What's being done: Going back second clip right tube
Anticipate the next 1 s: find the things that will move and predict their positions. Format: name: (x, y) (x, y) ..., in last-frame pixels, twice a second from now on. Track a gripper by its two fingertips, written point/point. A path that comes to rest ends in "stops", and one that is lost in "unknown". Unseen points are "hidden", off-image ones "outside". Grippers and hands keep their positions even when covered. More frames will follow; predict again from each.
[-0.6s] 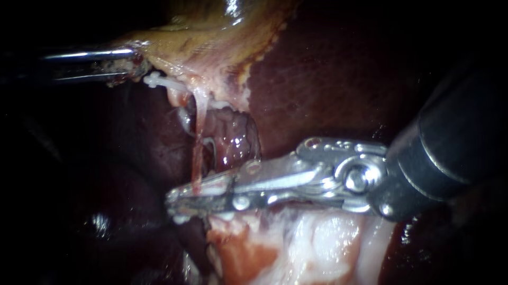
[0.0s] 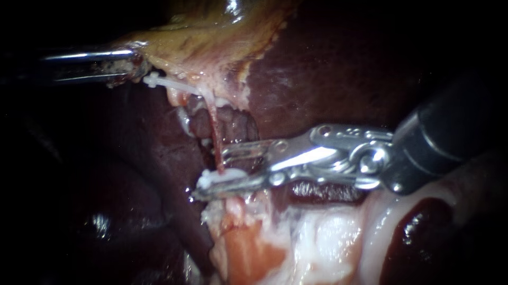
white surgical clip: (223, 177) (225, 178) (235, 184)
yellow-green gallbladder: (212, 38) (212, 38) (231, 45)
thin reddish tube: (217, 139) (217, 139) (233, 147)
left gripper: (147, 55)/(145, 71) (147, 55)/(145, 71) (170, 66)/(168, 83)
right gripper: (221, 154)/(193, 196) (282, 135)/(280, 187) (302, 136)/(303, 190)

